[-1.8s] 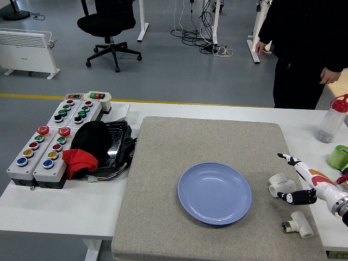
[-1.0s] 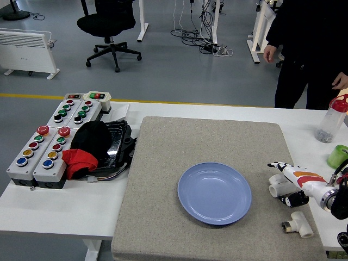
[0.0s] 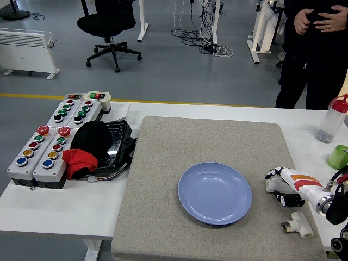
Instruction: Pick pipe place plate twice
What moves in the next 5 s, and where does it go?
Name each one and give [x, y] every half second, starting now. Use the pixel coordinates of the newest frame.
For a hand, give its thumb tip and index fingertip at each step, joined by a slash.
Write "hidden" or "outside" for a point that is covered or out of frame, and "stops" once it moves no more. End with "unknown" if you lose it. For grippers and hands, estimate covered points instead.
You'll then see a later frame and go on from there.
white plastic tee pipe fitting: [279, 182] [270, 169] [229, 165] [206, 190] [201, 193] stops
white tee pipe fitting with metal end: [299, 225] [299, 225] [299, 225] [299, 225] [299, 225] [299, 225] [299, 225] [299, 224] [298, 224] [297, 219] [292, 212]
five-fingered robot hand: [274, 191]/[265, 178] [265, 178]/[257, 163] [226, 175]/[215, 160] [203, 198]/[191, 186] [204, 197]/[188, 164] [240, 191]/[227, 153] [269, 216]/[256, 176] [294, 234]/[282, 194] [295, 232]/[284, 198] [296, 227]/[284, 202] [293, 220]/[281, 197]
human hand on the left: [313, 10]/[309, 23] [314, 8]/[316, 27] [268, 65]/[268, 68] [276, 65]/[273, 69] [340, 88]/[345, 92] [340, 83]/[345, 86] [333, 99]/[332, 102] [330, 108]/[326, 111] [330, 107]/[326, 112] [329, 107]/[324, 112] [301, 103]/[296, 107]
human hand on the right: [332, 7]/[319, 14] [333, 9]/[319, 18] [332, 55]/[326, 66] outside outside outside outside outside outside outside outside

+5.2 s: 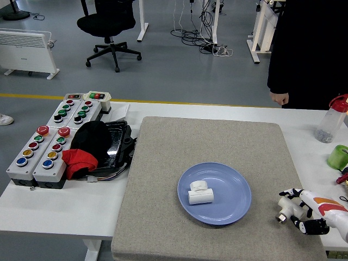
white tee pipe fitting with metal end: [290, 209] [254, 182] [235, 186] [229, 193] [224, 195] stops
five-fingered robot hand: [291, 217]/[279, 194] [255, 189]/[246, 166] [237, 192]/[225, 171] [234, 198]/[220, 175] [235, 197]/[221, 169] [246, 173]/[241, 143] [302, 135]/[308, 112] [338, 163]/[322, 140] [339, 167]/[320, 143] [339, 171]/[321, 145] [339, 186]/[320, 158]
human hand on the left: [287, 102]/[282, 105] [326, 98]/[323, 102] [328, 107]/[324, 110] [324, 107]/[318, 111] [323, 105]/[318, 109] [296, 104]/[291, 107] [262, 89]/[257, 91] [294, 96]/[289, 96] [309, 85]/[304, 84] [278, 79]/[273, 79] [270, 77]/[266, 78]

